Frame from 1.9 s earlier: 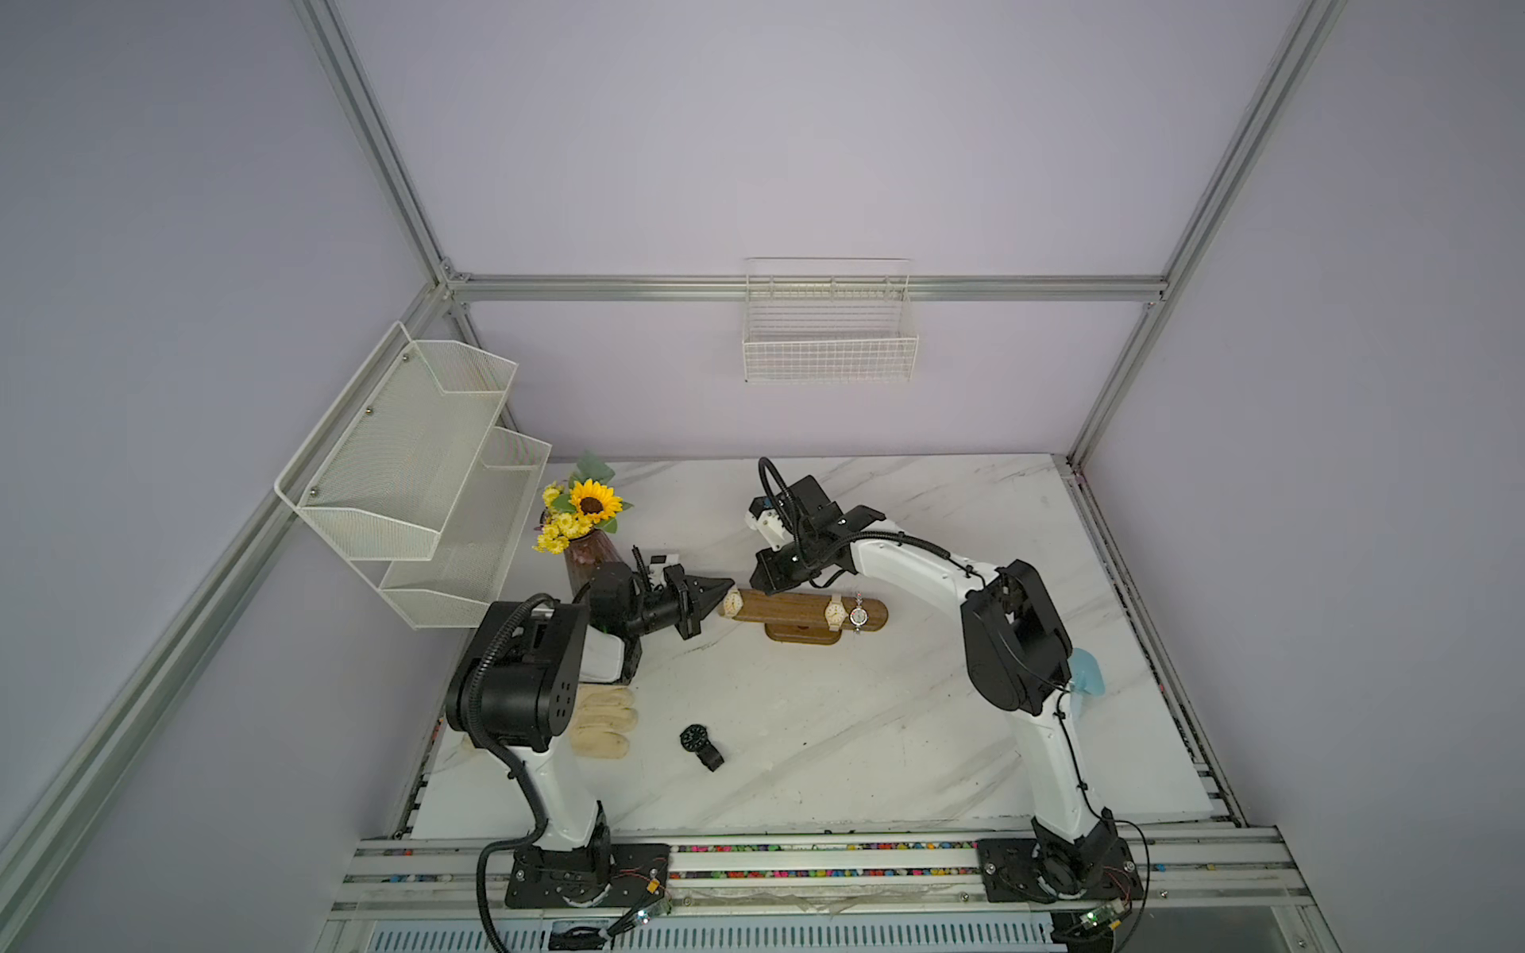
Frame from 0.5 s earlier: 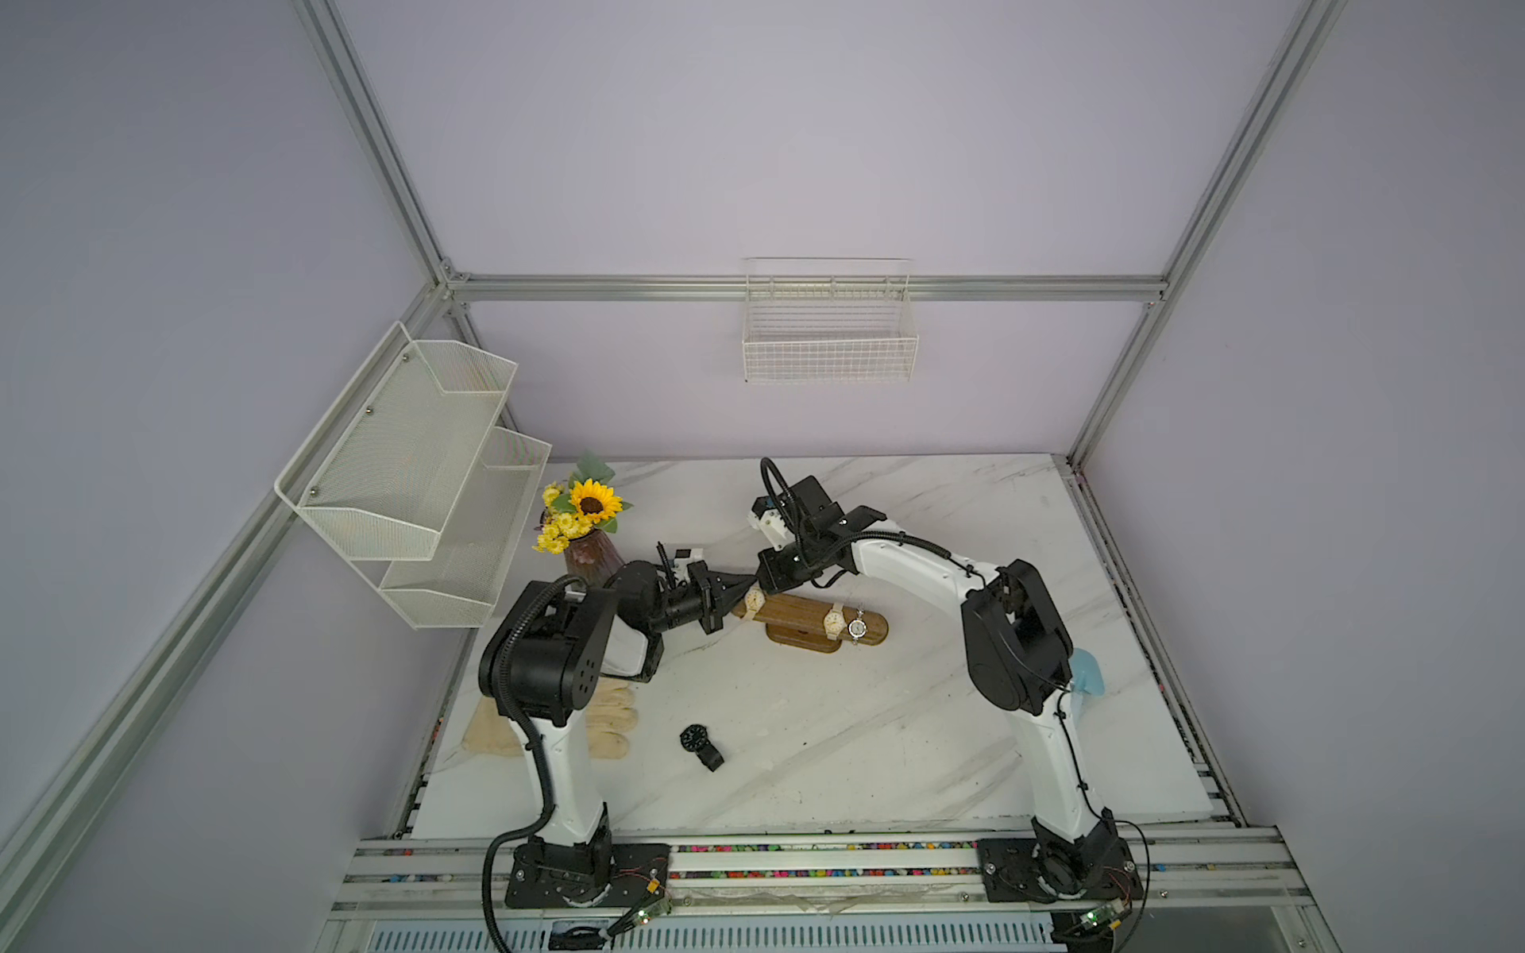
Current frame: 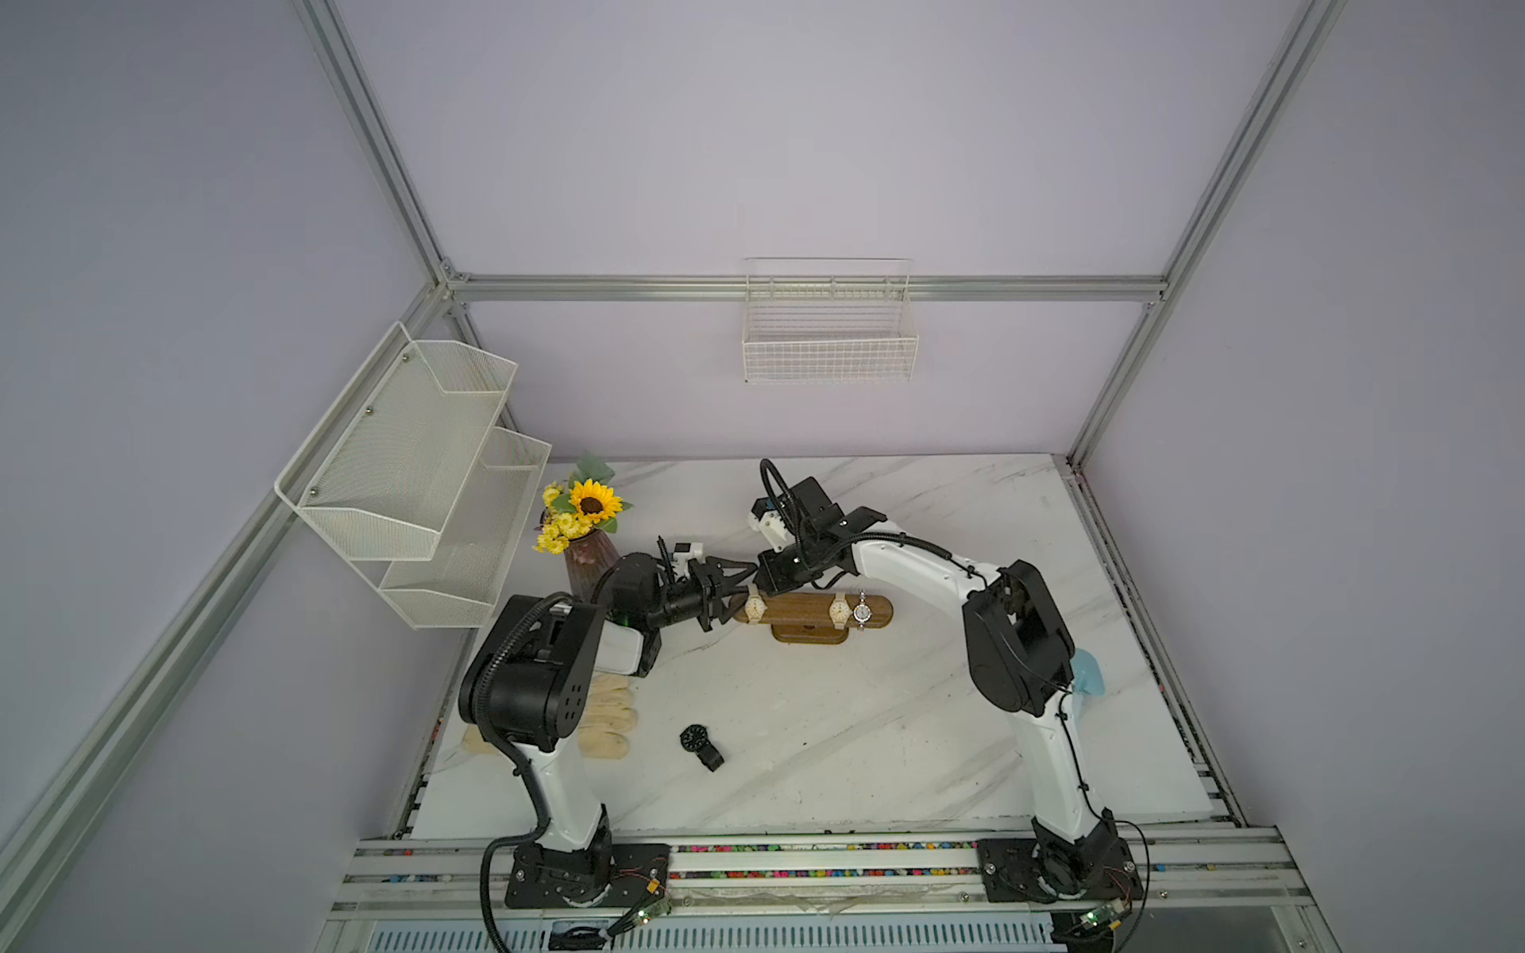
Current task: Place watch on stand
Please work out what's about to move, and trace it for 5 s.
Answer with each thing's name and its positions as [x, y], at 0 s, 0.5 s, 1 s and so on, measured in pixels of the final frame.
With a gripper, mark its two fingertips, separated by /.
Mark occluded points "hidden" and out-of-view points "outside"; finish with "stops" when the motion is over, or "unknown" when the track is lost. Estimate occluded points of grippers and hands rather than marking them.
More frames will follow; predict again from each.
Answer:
robot's left gripper: [756, 591]/[757, 570] [749, 594]/[757, 570] [745, 597]/[756, 572] [740, 591]/[756, 563] [736, 595]/[751, 574] [723, 594]/[744, 576] [736, 605]/[759, 589] [742, 612]/[766, 596] [749, 613]/[773, 597] [757, 609]/[780, 593] [761, 602]/[784, 586]
robot's right gripper: [753, 585]/[755, 585] [756, 587]/[758, 587] [766, 578]/[768, 578] [771, 582]/[781, 579] [760, 639]/[771, 635] [853, 532]/[866, 533] [883, 551]/[892, 553] [877, 555]/[886, 557] stops

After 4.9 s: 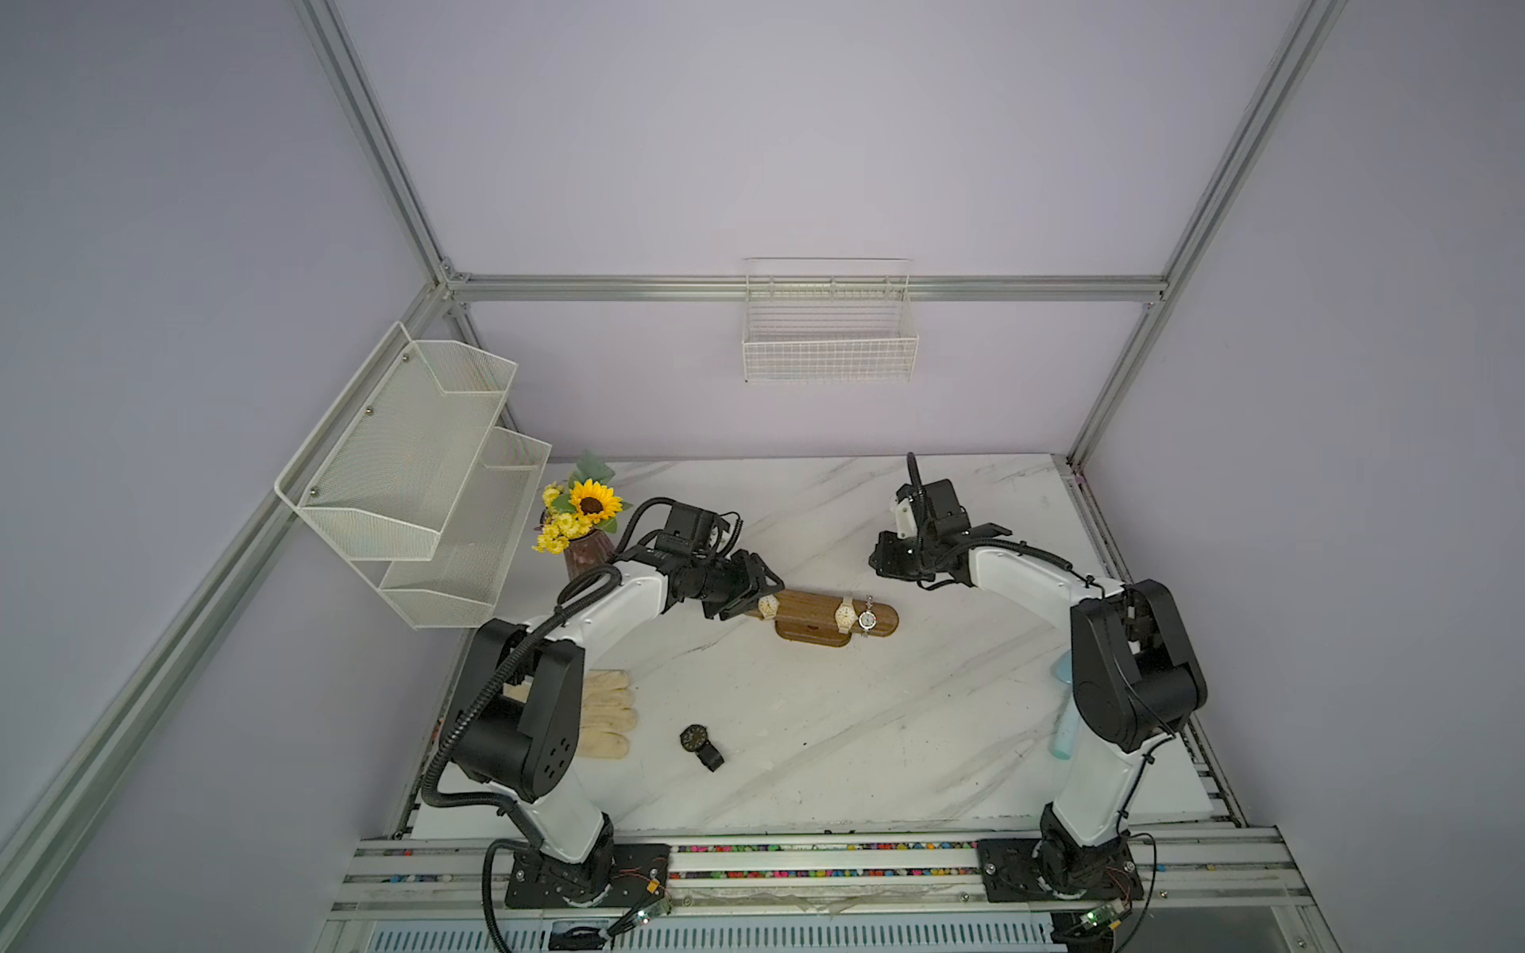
robot's left gripper: [762, 601]/[784, 586] [756, 579]/[778, 564] [751, 578]/[773, 564] [753, 578]/[775, 564] [756, 578]/[777, 564] [761, 578]/[781, 564] [752, 574]/[772, 560] [754, 569]/[774, 556] [764, 575]/[785, 562] [751, 576]/[772, 562] [763, 588]/[784, 575]
robot's right gripper: [868, 561]/[876, 562] [874, 569]/[882, 571] [884, 574]/[897, 577] [882, 611]/[896, 617] stops

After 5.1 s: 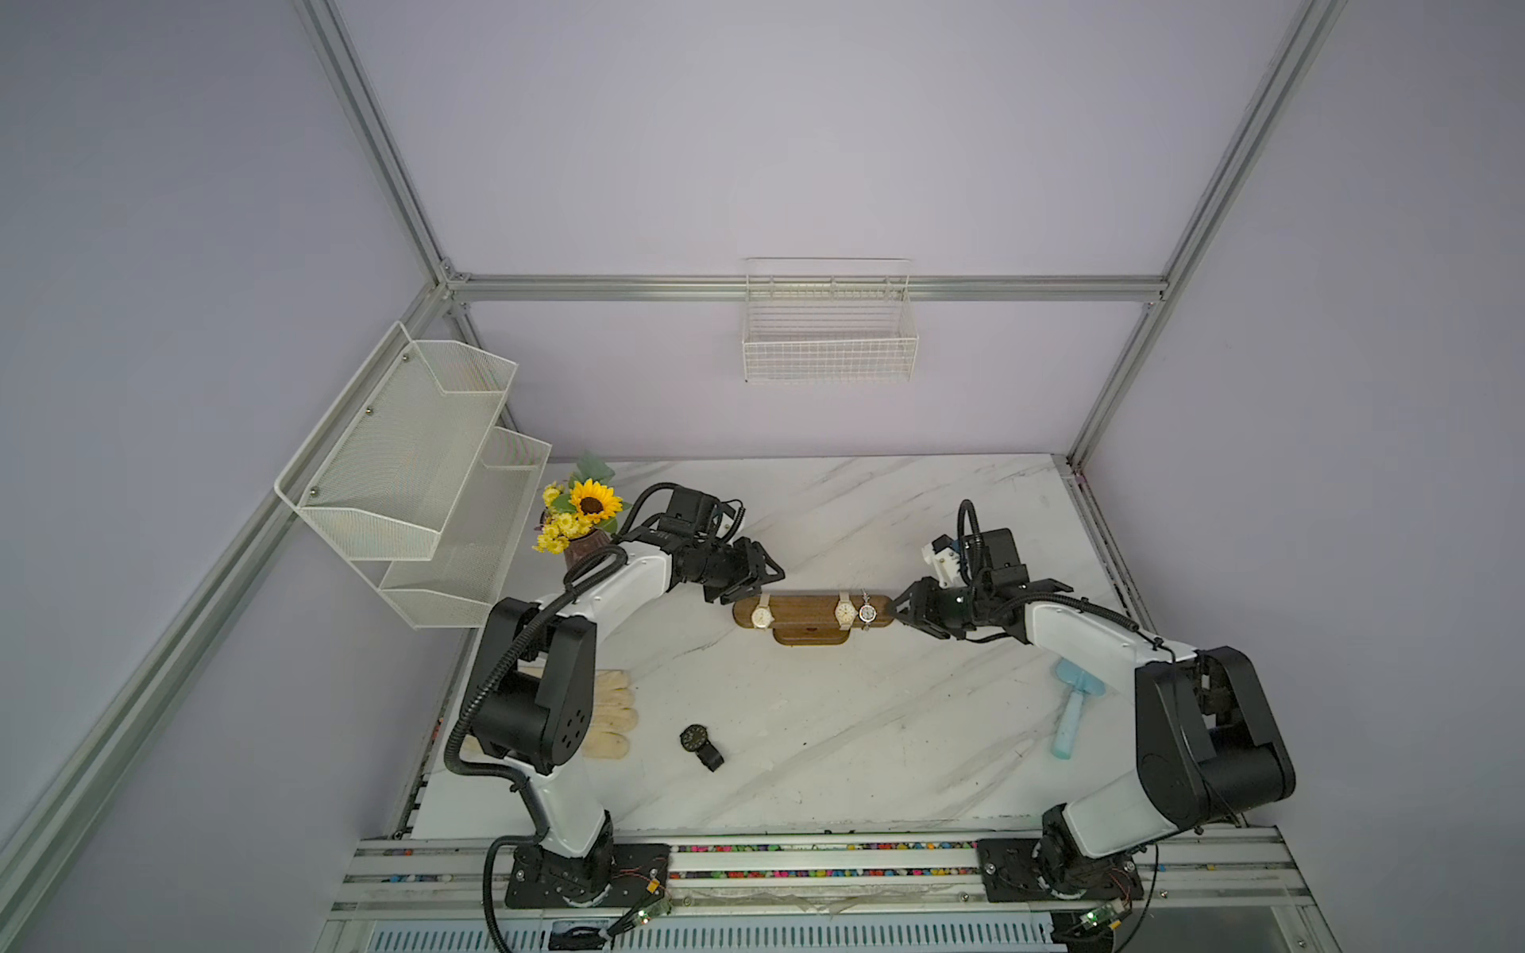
robot's left gripper: [763, 588]/[785, 575] [767, 583]/[788, 570] [751, 594]/[772, 583] [753, 608]/[775, 596] [750, 626]/[773, 614] [762, 624]/[783, 612] [768, 617]/[789, 604] [749, 606]/[773, 593] [712, 620]/[741, 613] [683, 670]/[715, 662] [645, 659]/[679, 644]
robot's right gripper: [887, 610]/[901, 617] [887, 610]/[900, 617] [886, 610]/[899, 617] [886, 610]/[899, 617] [886, 610]/[899, 616] [886, 611]/[899, 617] [885, 611]/[898, 617] [886, 609]/[899, 616] [889, 608]/[902, 614] [914, 624]/[932, 626] [784, 746]/[806, 736]

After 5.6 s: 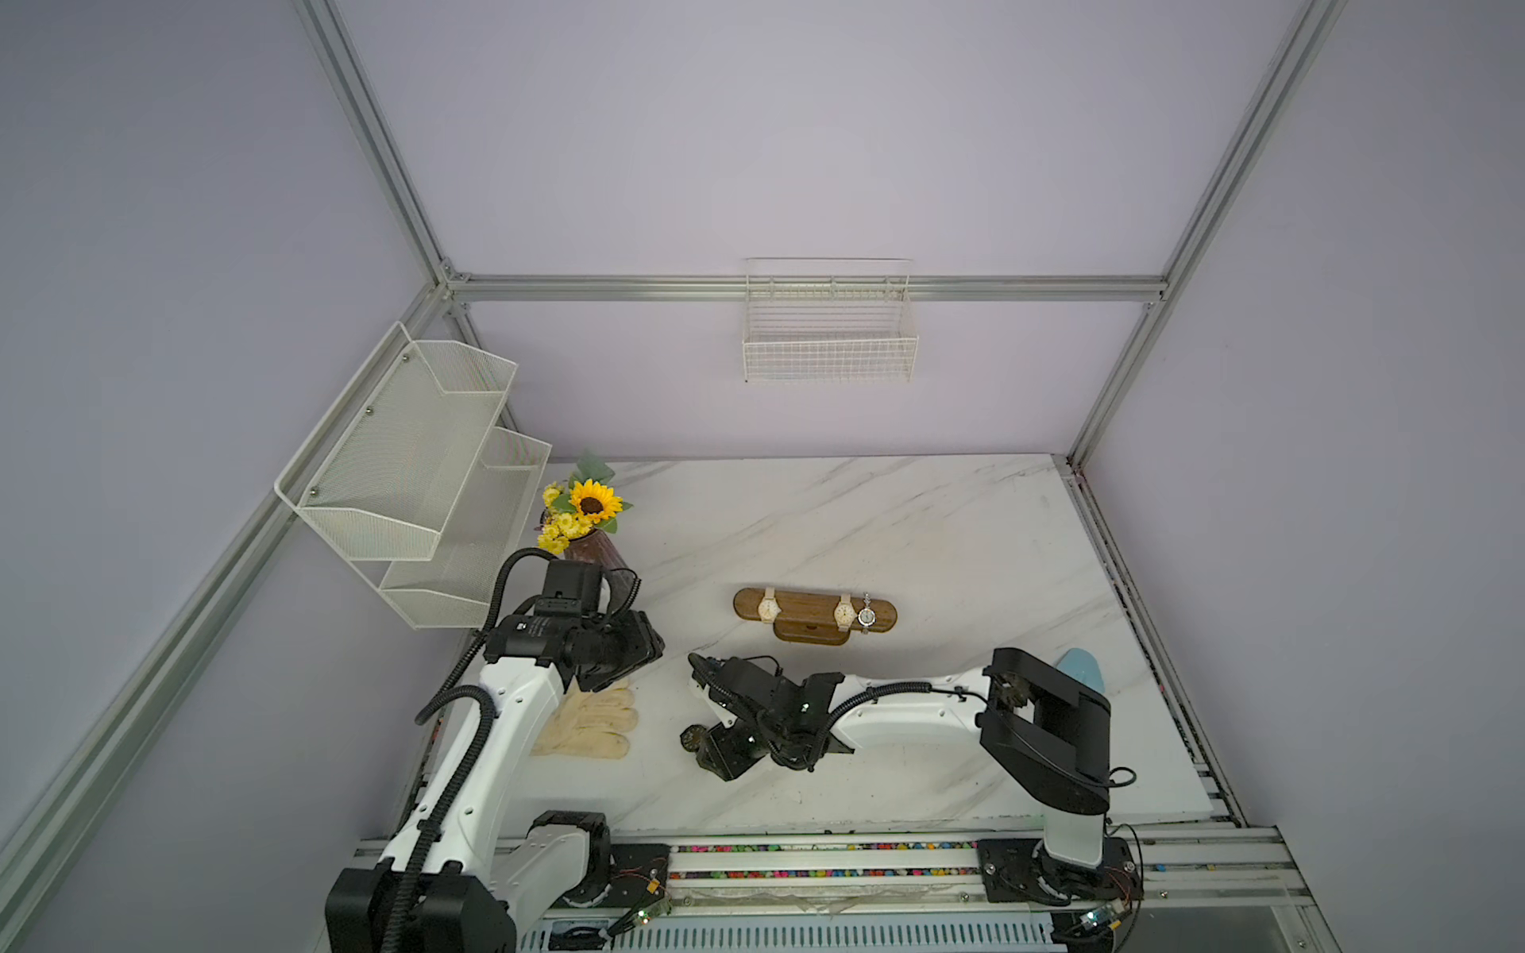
black watch: [701, 746] [708, 762] [716, 729] [715, 641] [715, 633] [707, 627] [703, 619] [703, 608] [704, 597] stops
robot's left gripper: [629, 664]/[663, 644] [634, 664]/[667, 644] [646, 660]/[677, 641] [683, 624]/[702, 598] [698, 599]/[706, 573] [710, 616]/[718, 585] [714, 603]/[718, 586] [716, 588]/[717, 578] [716, 586]/[717, 581] stops
robot's right gripper: [698, 763]/[717, 749] [700, 778]/[707, 773] [708, 748]/[710, 746] [706, 637]/[707, 635] [706, 651]/[707, 649] [695, 635]/[696, 632] [694, 640]/[695, 638] [698, 645]/[698, 643] [700, 643]/[701, 640] [730, 639]/[738, 624] [821, 577]/[829, 563]

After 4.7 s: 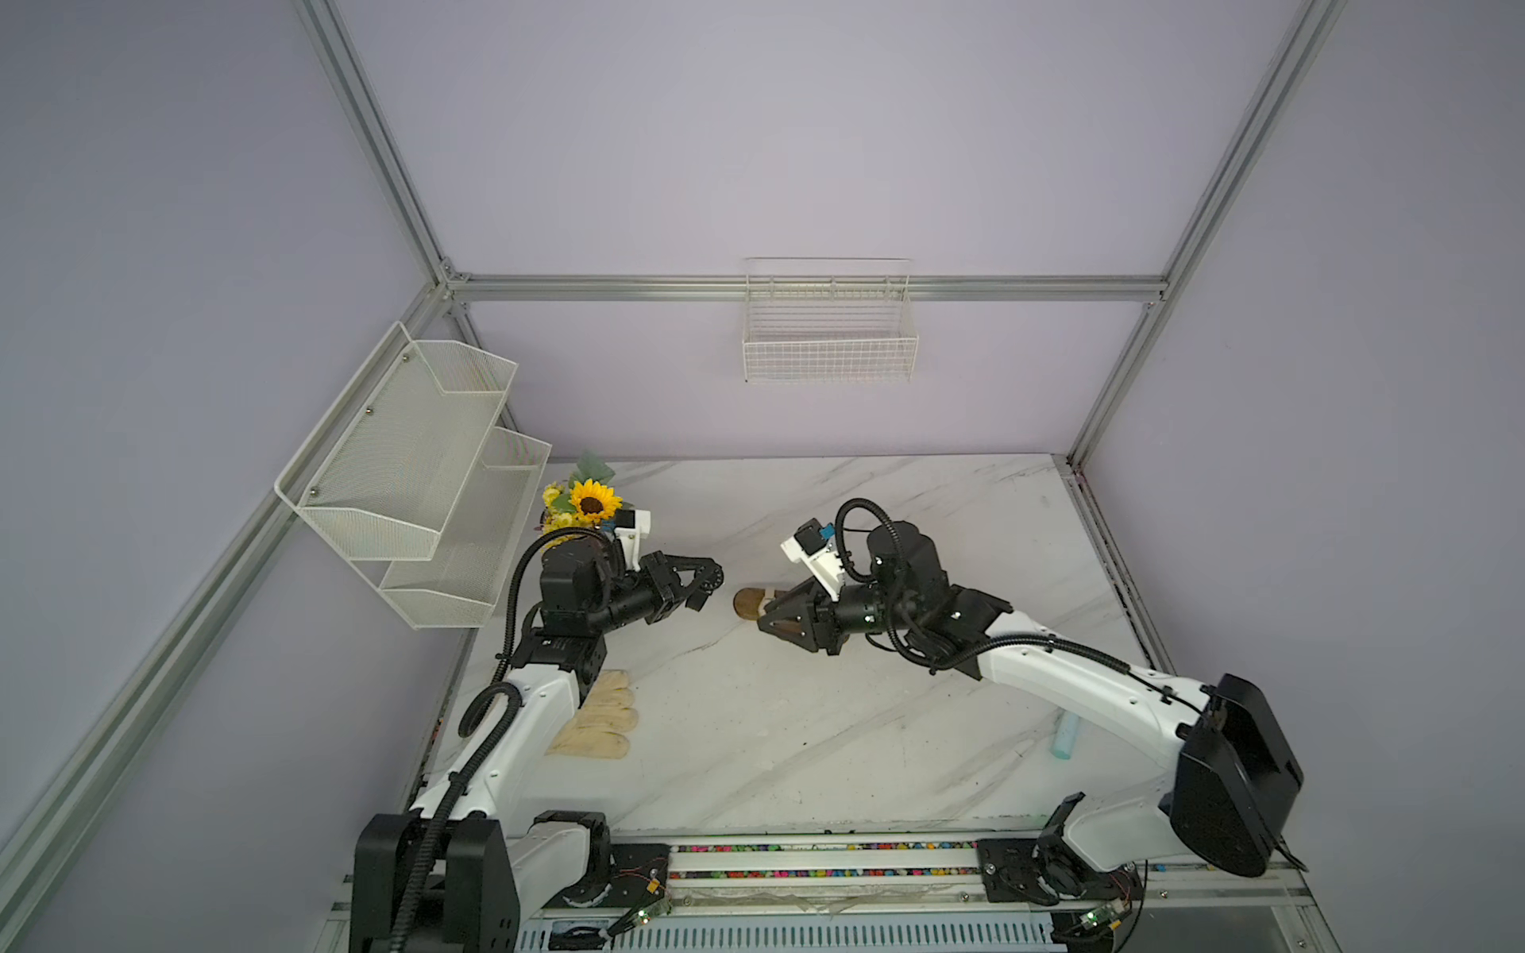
black watch: [705, 581] [715, 588] [726, 588] [734, 593] [739, 597] [744, 601] stops
robot's left gripper: [711, 566]/[713, 564] [719, 570]/[721, 568] [733, 577]/[734, 575] [742, 578]/[743, 576] [741, 589]/[742, 587] [752, 589]/[752, 587] stops
robot's right gripper: [760, 624]/[767, 610] [827, 577]/[834, 564] [827, 580]/[834, 570] [870, 555]/[882, 554] [878, 564]/[891, 565] stops

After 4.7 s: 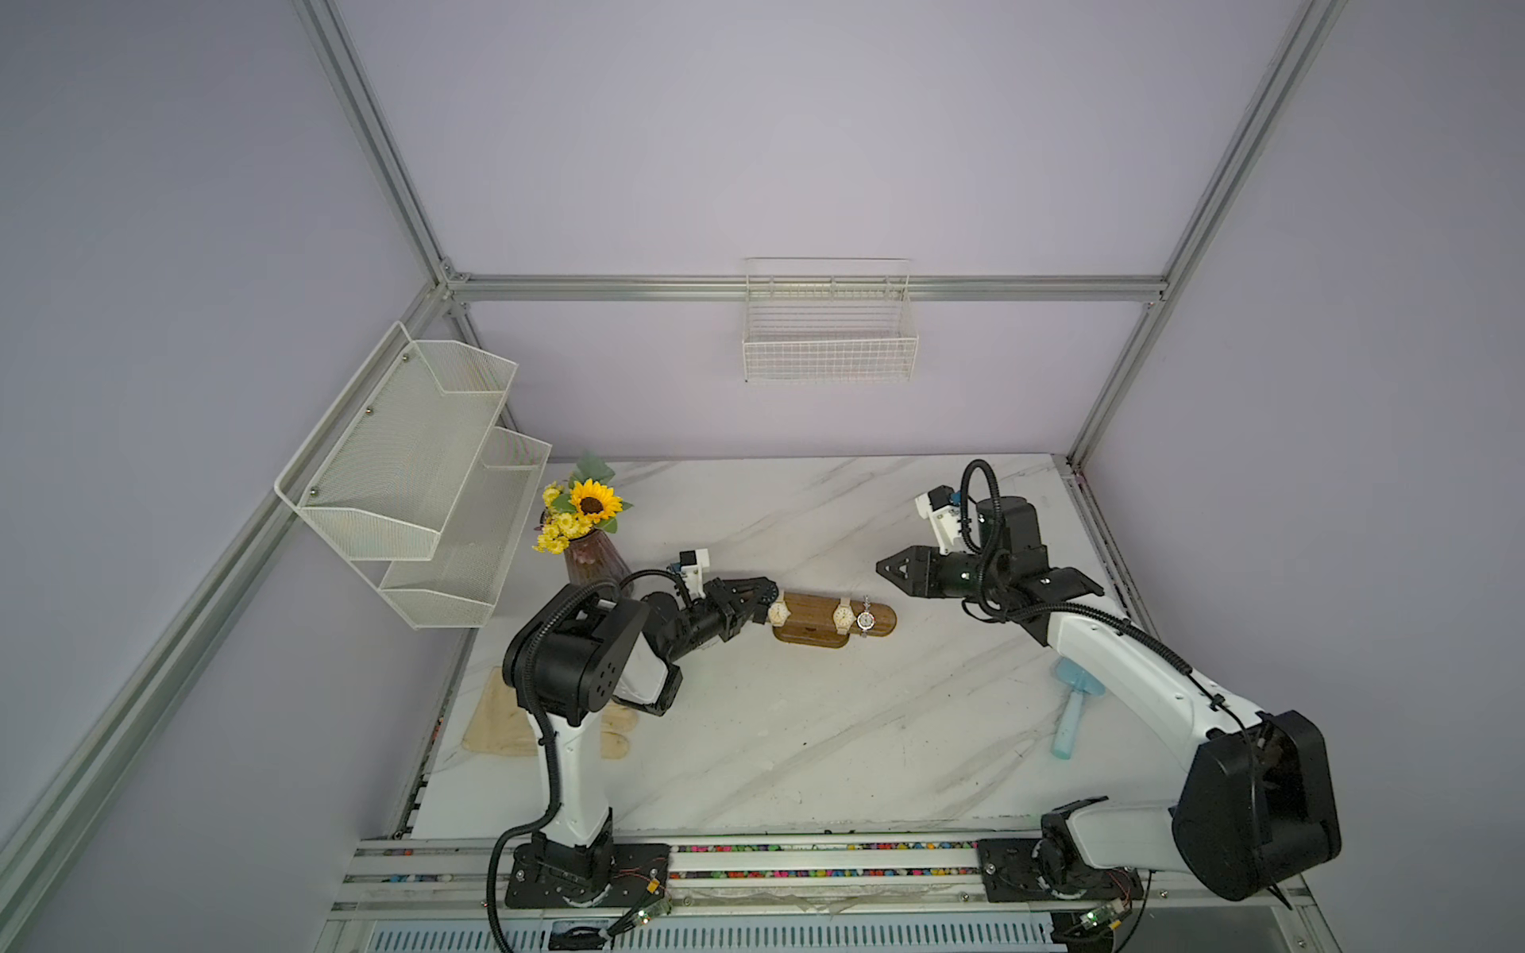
robot's left gripper: [768, 586]/[769, 583] [757, 584]/[758, 578] [756, 591]/[758, 578] [746, 593]/[752, 578] [738, 609]/[750, 594] [722, 597]/[740, 583] [718, 586]/[739, 573] [731, 559]/[751, 547] [740, 563]/[759, 552] [738, 577]/[758, 566] [747, 558]/[772, 553]
robot's right gripper: [878, 567]/[891, 568] [878, 567]/[891, 568] [878, 567]/[891, 568] [878, 567]/[891, 568] [878, 567]/[891, 568] [883, 570]/[896, 572] [903, 649]/[905, 650] [882, 683]/[883, 684] [870, 664]/[872, 664] [881, 643]/[883, 644] [883, 646]/[884, 646]

